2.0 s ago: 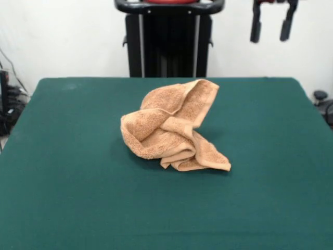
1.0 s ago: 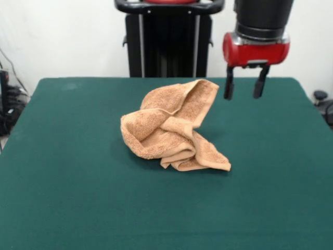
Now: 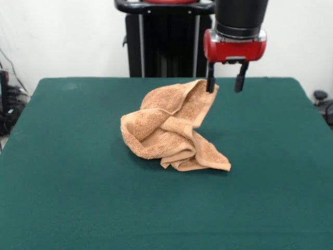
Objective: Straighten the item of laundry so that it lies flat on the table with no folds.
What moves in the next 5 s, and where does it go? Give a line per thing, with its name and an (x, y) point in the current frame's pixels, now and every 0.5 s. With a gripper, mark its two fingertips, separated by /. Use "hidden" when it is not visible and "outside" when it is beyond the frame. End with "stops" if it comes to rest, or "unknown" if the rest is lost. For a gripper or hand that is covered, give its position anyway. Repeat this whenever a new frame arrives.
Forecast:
gripper: (237, 91)/(216, 91) (237, 89)/(217, 90) (238, 92)/(217, 92) (238, 96)/(218, 96) (234, 100)/(215, 100) (229, 100)/(210, 101) (224, 98)/(205, 98) (216, 90)/(197, 91) (214, 90)/(196, 90) (215, 92)/(196, 93) (215, 93)/(196, 93)

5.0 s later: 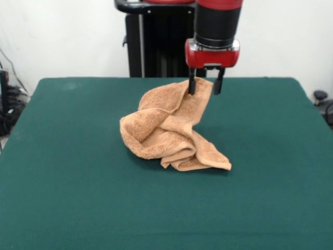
gripper: (215, 93)/(196, 93) (206, 92)/(206, 92) (206, 92)/(206, 92) (216, 93)/(197, 93) (216, 95)/(197, 95) (225, 96)/(207, 96) (228, 96)/(210, 97) (228, 96)/(210, 97) (226, 92)/(209, 92) (224, 83)/(206, 83) (221, 79)/(203, 80)

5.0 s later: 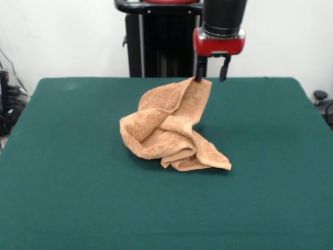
orange towel: (172, 126) (173, 126) (175, 126) (176, 126) (185, 127) (188, 125) stops
gripper: (221, 79)/(203, 80) (219, 81)/(202, 82) (218, 85)/(202, 86) (221, 85)/(205, 86) (222, 83)/(206, 84) (213, 81)/(195, 81) (214, 81)/(196, 81) (219, 83)/(201, 83) (220, 88)/(201, 88) (222, 93)/(201, 93) (220, 105)/(198, 104)

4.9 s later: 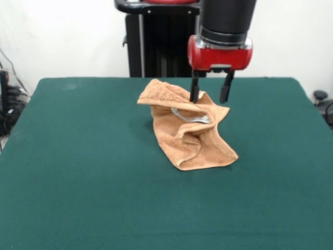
orange towel: (188, 125) (188, 125) (188, 125) (188, 125) (187, 125) (186, 126) (186, 126) (185, 126) (185, 127) (184, 127) (181, 128)
gripper: (221, 102)/(200, 102) (212, 113)/(191, 113) (214, 117)/(194, 117) (217, 115)/(198, 116) (216, 117)/(198, 117) (215, 125)/(197, 126) (215, 126)/(197, 127) (211, 126)/(201, 127) (206, 126)/(206, 126) (204, 126)/(204, 126) (160, 121)/(160, 121)

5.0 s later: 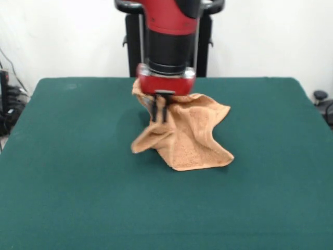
orange towel: (181, 128) (153, 130) (134, 131) (135, 133) (136, 133) (136, 133) (135, 133) (133, 133) (120, 133) stops
gripper: (160, 121)/(160, 121) (94, 117)/(94, 117) (72, 125)/(72, 125) (77, 134)/(77, 134) (83, 137)/(83, 137) (82, 138)/(82, 138) (82, 139)/(82, 139) (71, 136)/(71, 136) (59, 133)/(59, 133) (57, 133)/(57, 133) (67, 135)/(48, 133)

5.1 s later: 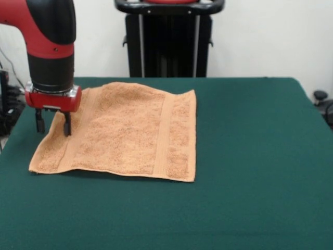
gripper: (67, 135)/(48, 133) (65, 132)/(46, 130) (55, 114)/(34, 112) (53, 108)/(32, 105) (75, 114)/(53, 112) (97, 118)/(75, 116) (108, 122)/(87, 121) (112, 133)/(92, 132) (119, 147)/(99, 146) (125, 152)/(106, 152) (125, 153)/(106, 153)

